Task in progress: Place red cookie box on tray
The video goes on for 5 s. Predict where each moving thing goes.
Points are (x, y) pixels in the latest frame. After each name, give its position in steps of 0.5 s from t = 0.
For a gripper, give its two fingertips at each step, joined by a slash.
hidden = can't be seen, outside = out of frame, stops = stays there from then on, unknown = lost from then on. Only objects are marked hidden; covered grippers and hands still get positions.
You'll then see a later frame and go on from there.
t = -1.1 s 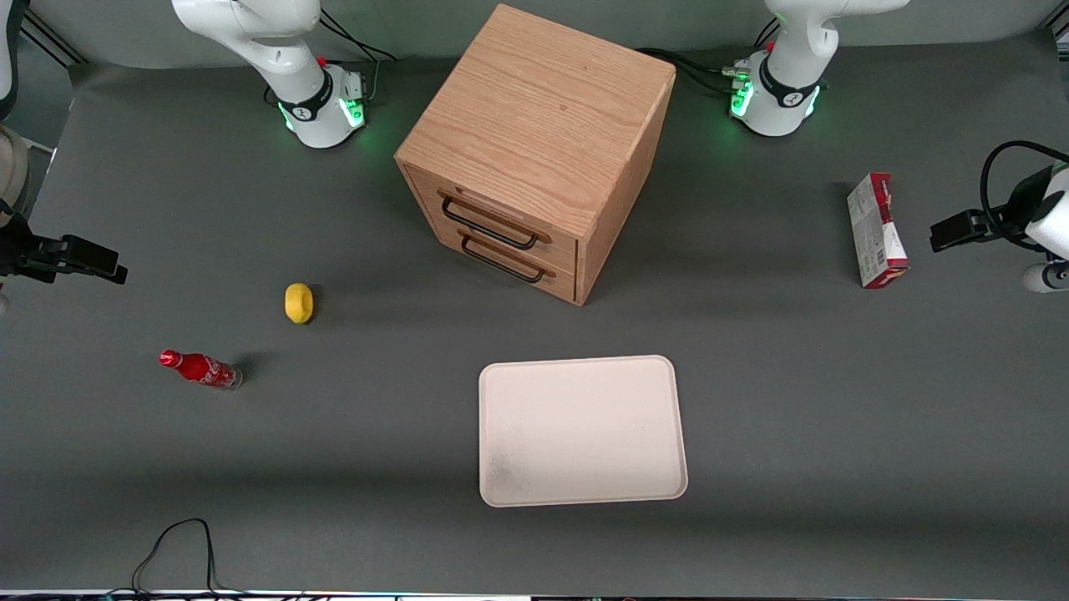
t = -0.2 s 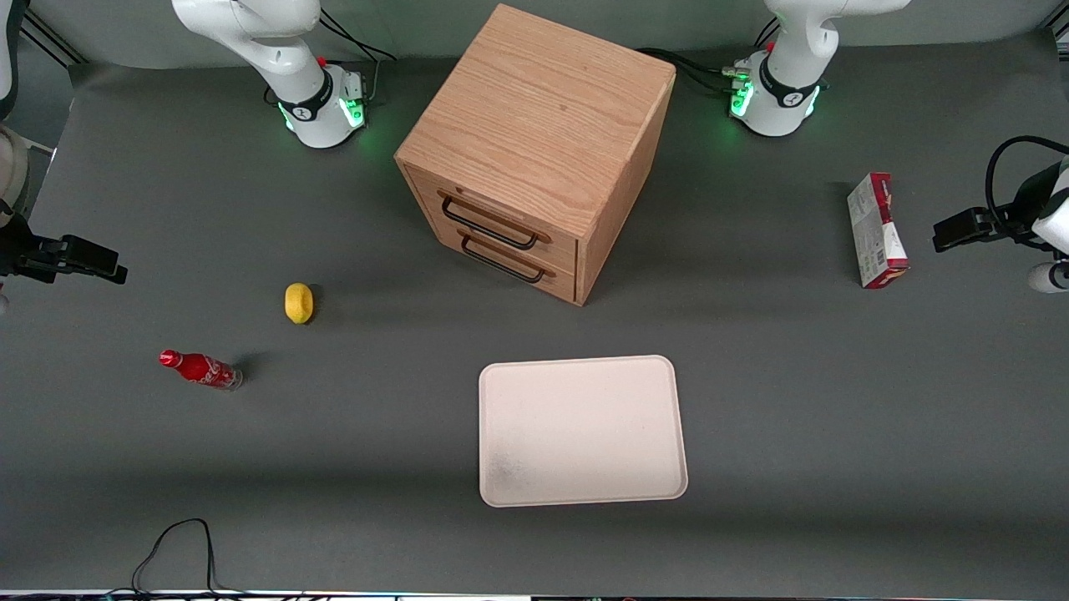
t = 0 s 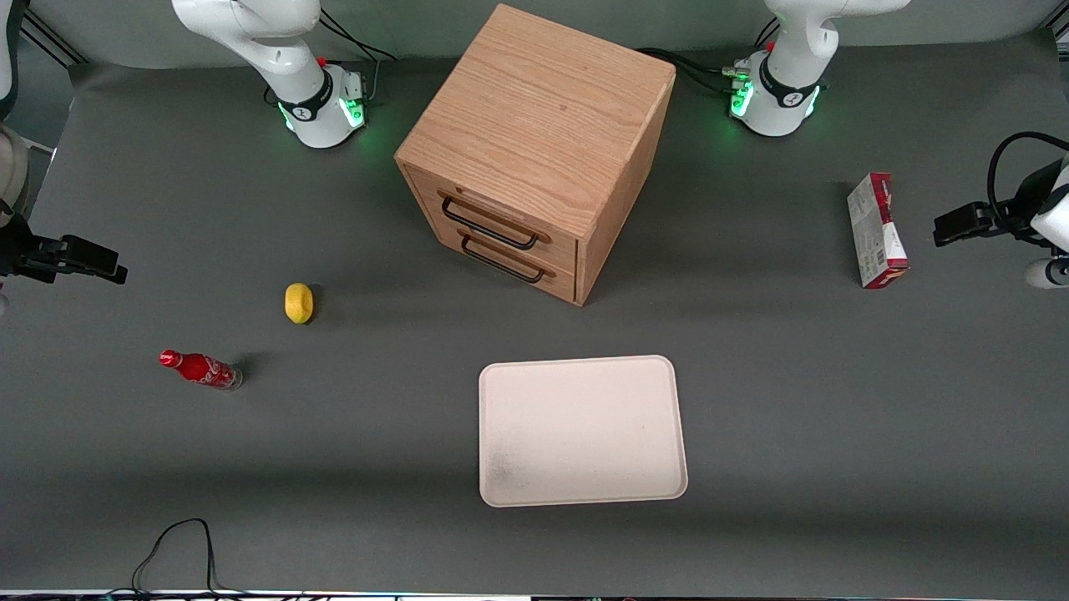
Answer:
red cookie box: (877, 230) (877, 230) (877, 230) (877, 230) (877, 230) (877, 230) (877, 230) (877, 230) (880, 230) (883, 229) (905, 227)
gripper: (938, 241)/(1011, 234) (1001, 220)/outside outside (1050, 179)/outside (941, 206)/(995, 203) (891, 220)/(939, 218) (860, 233)/(904, 231) (858, 234)/(899, 232) (871, 233)/(881, 232) (877, 233)/(879, 233) (943, 220)/(945, 220)

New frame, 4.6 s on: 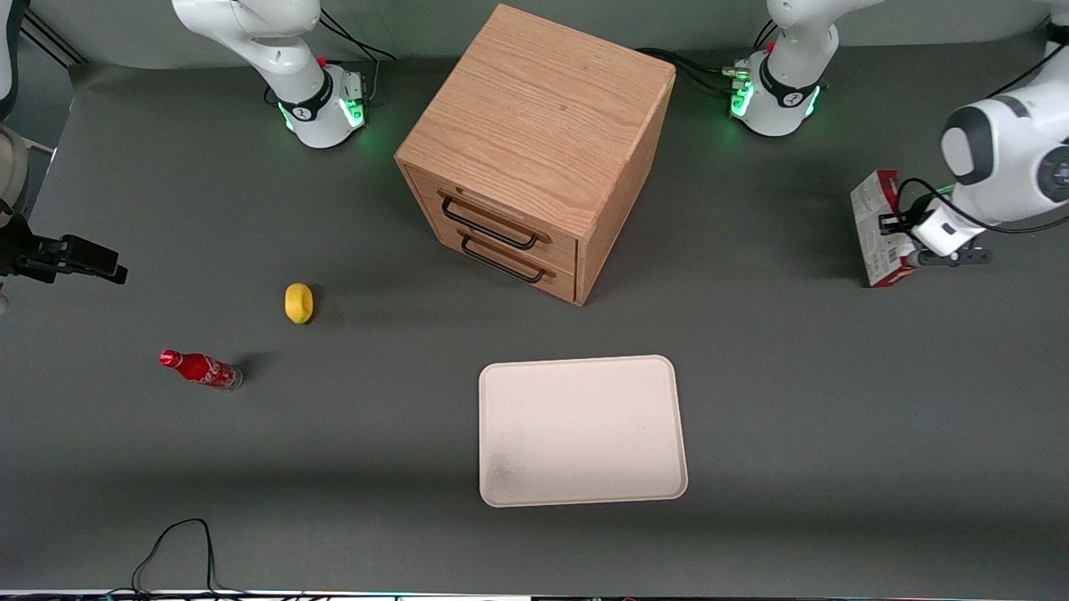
red cookie box: (884, 229) (914, 226) (945, 223) (975, 220) (796, 304) (672, 372) (661, 398) (658, 409) stops
gripper: (885, 230)/(887, 230) (968, 211)/(971, 211) (1032, 186)/(1035, 186) (974, 225)/(977, 225) (785, 307)/(788, 307) (672, 376)/(674, 376) (665, 402)/(667, 401) (659, 413)/(661, 412) (656, 417)/(664, 416) (641, 421)/(683, 412) (641, 422)/(688, 413)

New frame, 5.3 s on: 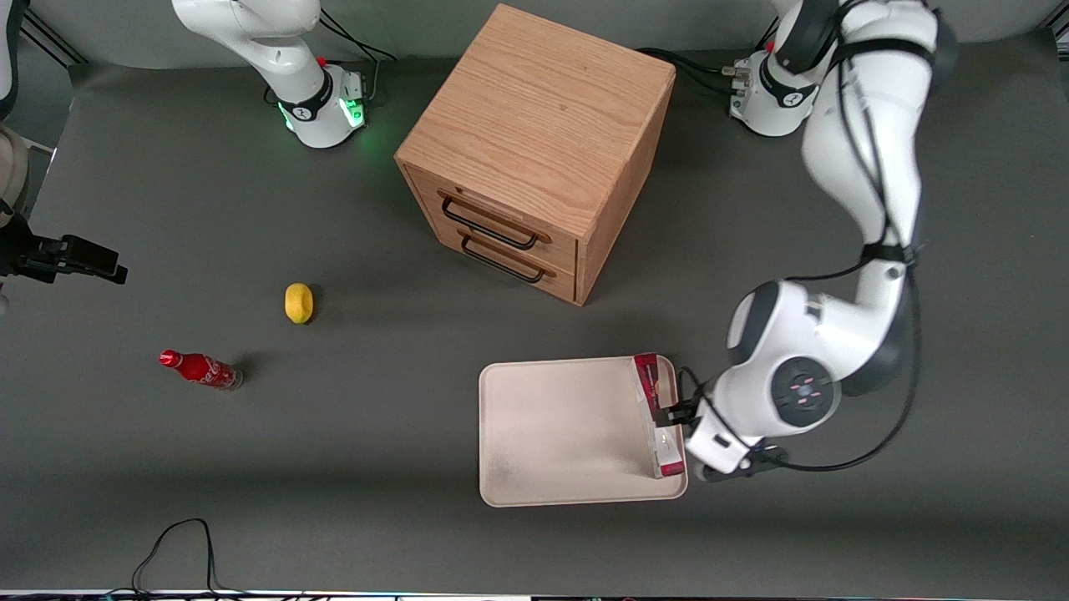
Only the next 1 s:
gripper: (665, 416)/(715, 406) (785, 330)/(844, 322) (923, 239)/(991, 226)

